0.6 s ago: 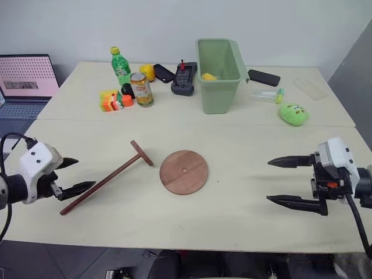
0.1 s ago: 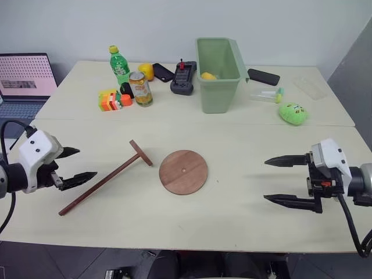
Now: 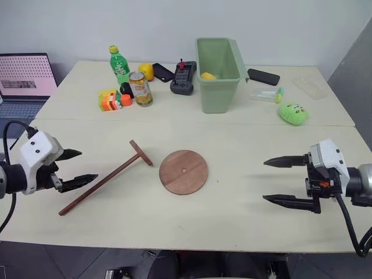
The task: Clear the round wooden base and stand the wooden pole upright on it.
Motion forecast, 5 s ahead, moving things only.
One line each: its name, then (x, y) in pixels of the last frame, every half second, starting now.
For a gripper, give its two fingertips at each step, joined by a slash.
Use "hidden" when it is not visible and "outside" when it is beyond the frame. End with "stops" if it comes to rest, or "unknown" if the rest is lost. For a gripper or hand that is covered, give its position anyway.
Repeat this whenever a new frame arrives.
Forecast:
wooden pole with round top: (115, 173) (114, 173) (113, 173) (113, 172) (113, 169) (133, 139) (168, 93) (175, 97) (184, 110) (189, 112) (189, 114)
left gripper: (83, 153)/(98, 175) (97, 153)/(111, 174) (112, 152)/(124, 172) (117, 158)/(125, 172) (118, 162)/(122, 169) (140, 139)/(143, 144) (175, 100)/(179, 104) (183, 103)/(186, 108) (189, 115)/(193, 119) (194, 115)/(198, 119) (194, 117)/(197, 121)
right gripper: (263, 163)/(262, 196) (238, 166)/(239, 202) (213, 168)/(216, 208) (208, 165)/(212, 206) (208, 160)/(212, 202) (215, 157)/(216, 196) (225, 153)/(220, 189) (224, 154)/(215, 187) (221, 158)/(211, 189) stops

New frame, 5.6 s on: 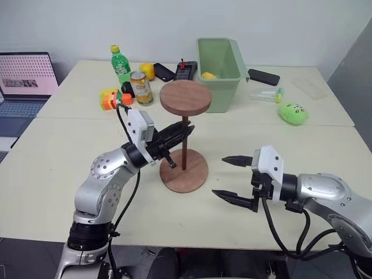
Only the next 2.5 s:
wooden pole with round top: (185, 118) (177, 123) (176, 126) stops
left gripper: (191, 121)/(195, 126) (184, 126)/(188, 130) (183, 129)/(187, 133) (180, 140)/(186, 149) (177, 153)/(184, 169) (126, 142)/(135, 158)
right gripper: (221, 159)/(212, 191) (221, 161)/(211, 191) (220, 160)/(211, 191) (220, 160)/(210, 191) (220, 160)/(209, 191) (250, 158)/(244, 189)

